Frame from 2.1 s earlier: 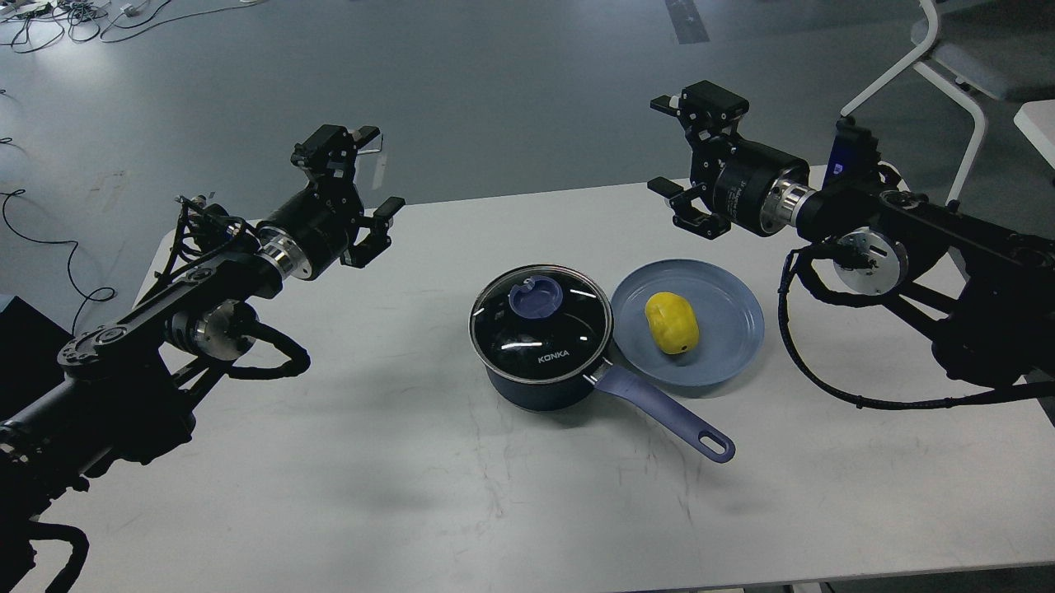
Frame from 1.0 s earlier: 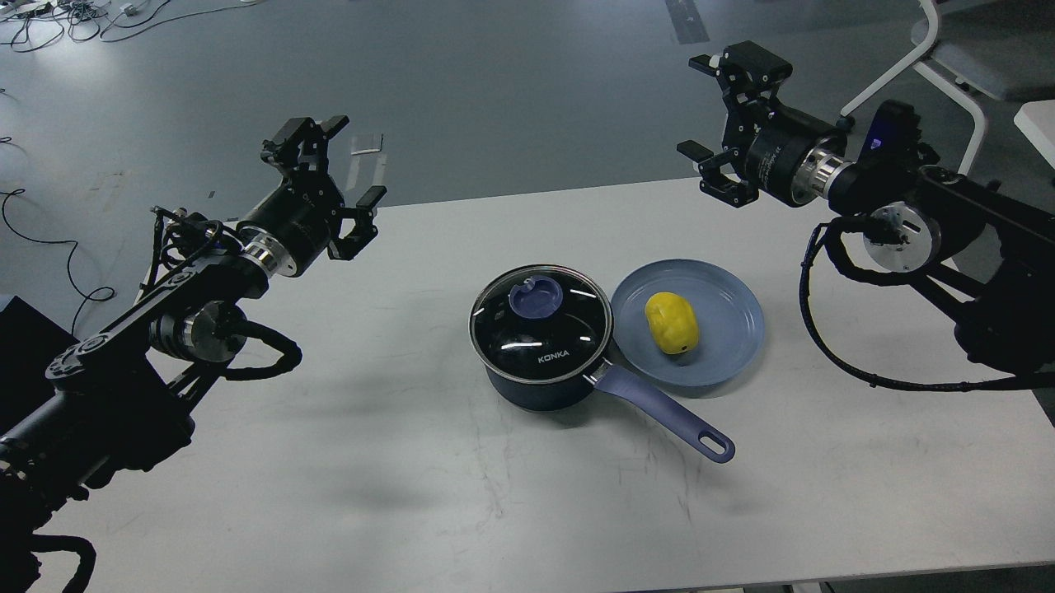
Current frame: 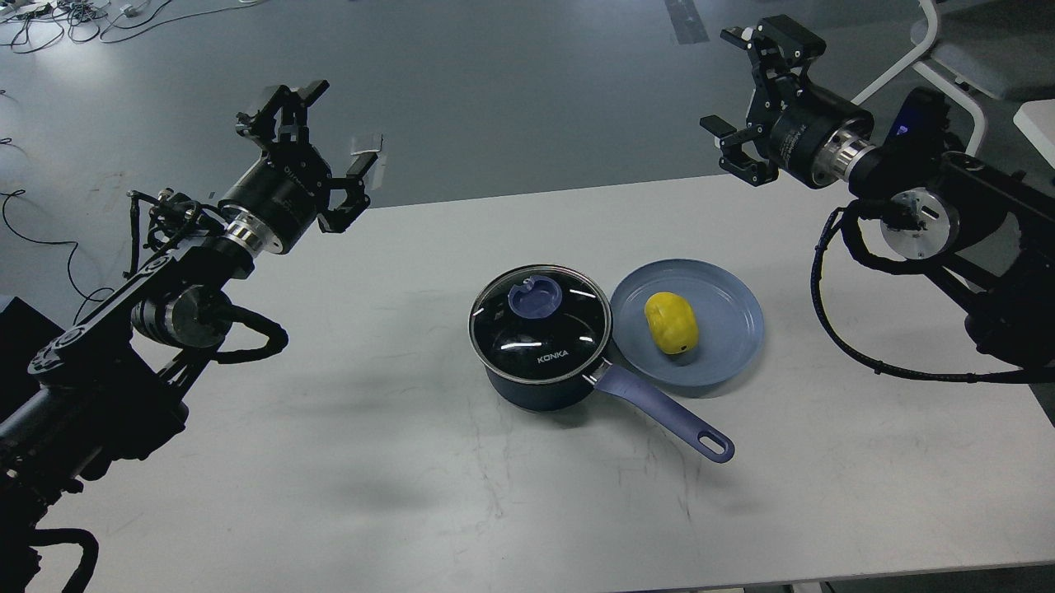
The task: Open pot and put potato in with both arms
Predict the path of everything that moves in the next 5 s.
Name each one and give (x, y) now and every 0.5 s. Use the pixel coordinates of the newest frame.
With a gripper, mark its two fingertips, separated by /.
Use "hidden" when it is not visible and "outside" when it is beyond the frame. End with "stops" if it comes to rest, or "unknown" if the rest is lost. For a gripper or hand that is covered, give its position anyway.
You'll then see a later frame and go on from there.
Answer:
robot's left gripper: (316, 84)/(364, 148) (370, 57)/(337, 85) (527, 247)/(482, 187) (598, 305)/(563, 239) (584, 311)/(547, 252) (566, 324)/(529, 268) (557, 315)/(518, 264) (559, 317)/(520, 270) (555, 306)/(523, 269) (558, 336)/(531, 300) (557, 321)/(531, 290)
robot's right gripper: (724, 39)/(704, 119) (770, 56)/(749, 133) (806, 83)/(786, 156) (809, 99)/(792, 170) (815, 105)/(801, 175) (820, 106)/(805, 175) (820, 114)/(806, 183) (815, 136)/(807, 203) (813, 138)/(806, 204) (823, 142)/(817, 208) (826, 144)/(819, 210)

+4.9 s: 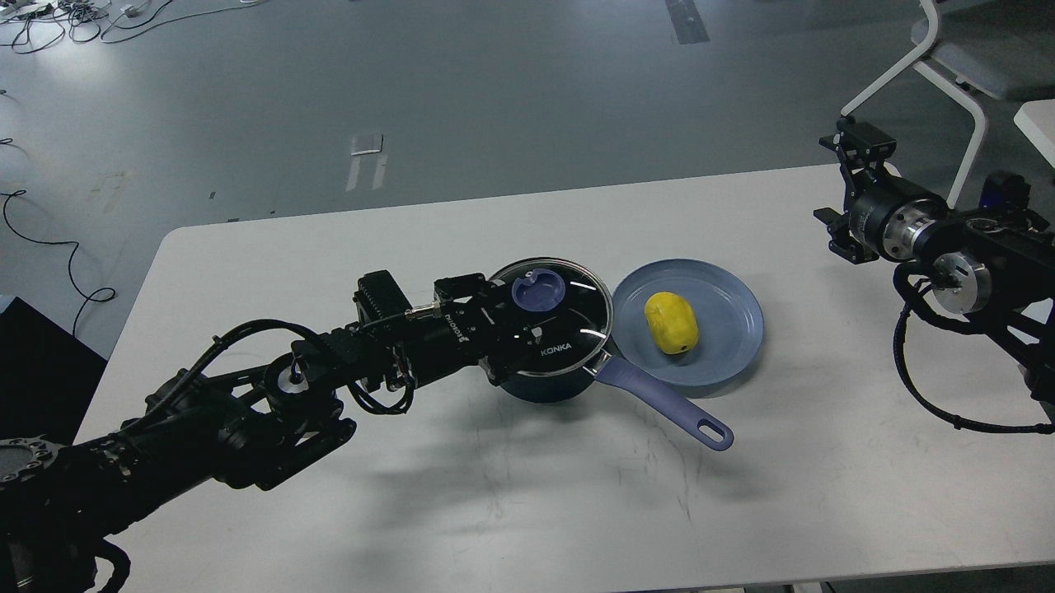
glass lid with blue knob: (546, 316) (543, 310) (553, 307) (496, 284) (463, 288) (433, 295) (401, 312) (386, 328) (376, 345) (374, 357) (378, 360)
robot's left gripper: (557, 325)/(532, 293) (554, 309)/(529, 282) (565, 304)/(539, 277) (504, 279)/(477, 256) (445, 281)/(417, 262) (426, 280)/(398, 266) (406, 296)/(379, 284) (387, 317)/(359, 308) (380, 333)/(352, 325) (380, 350)/(348, 341) (387, 340)/(341, 330)
robot's right gripper: (826, 144)/(819, 210) (827, 147)/(821, 213) (824, 153)/(819, 218) (821, 148)/(817, 213) (807, 142)/(803, 207) stops

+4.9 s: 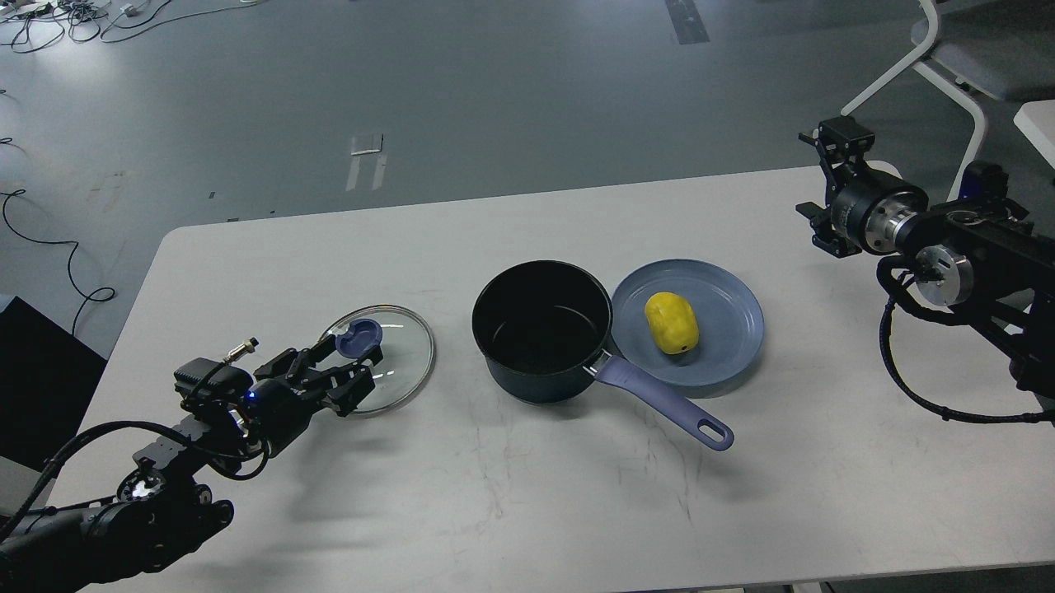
yellow potato: (671, 323) (671, 323) (671, 323) (671, 323) (671, 323) (670, 321) (637, 309) (581, 290) (536, 284) (533, 303) (549, 345)
robot's left gripper: (382, 354)/(335, 342) (365, 183)/(330, 197) (280, 43)/(298, 106) (292, 80)/(311, 143) (263, 82)/(285, 144) (256, 92)/(270, 150) (256, 105)/(268, 160) (261, 107)/(273, 162) (271, 106)/(283, 161) (281, 108)/(295, 164) (292, 99)/(319, 157)
robot's right gripper: (805, 138)/(802, 204) (796, 127)/(792, 194) (742, 125)/(769, 171) (707, 280)/(755, 265) (664, 303)/(714, 289) (640, 322)/(689, 304) (658, 331)/(668, 326) (629, 234)/(638, 229) (525, 328)/(556, 294) (514, 244)/(563, 228) (597, 27)/(618, 89)

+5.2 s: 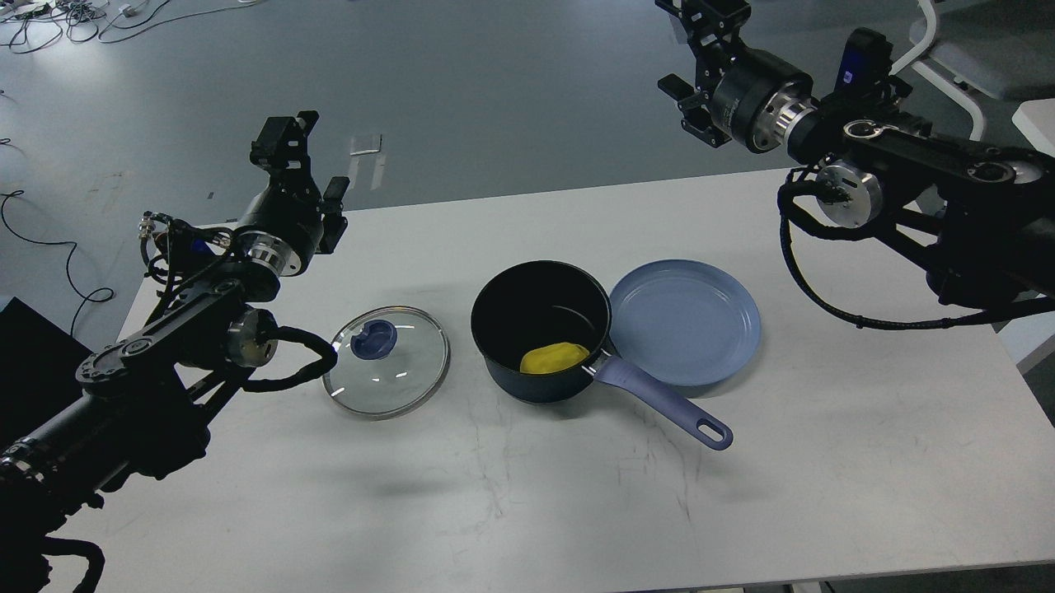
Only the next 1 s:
robot's right gripper: (667, 7)/(665, 84) (730, 43)/(718, 118) (731, 49)/(719, 123)

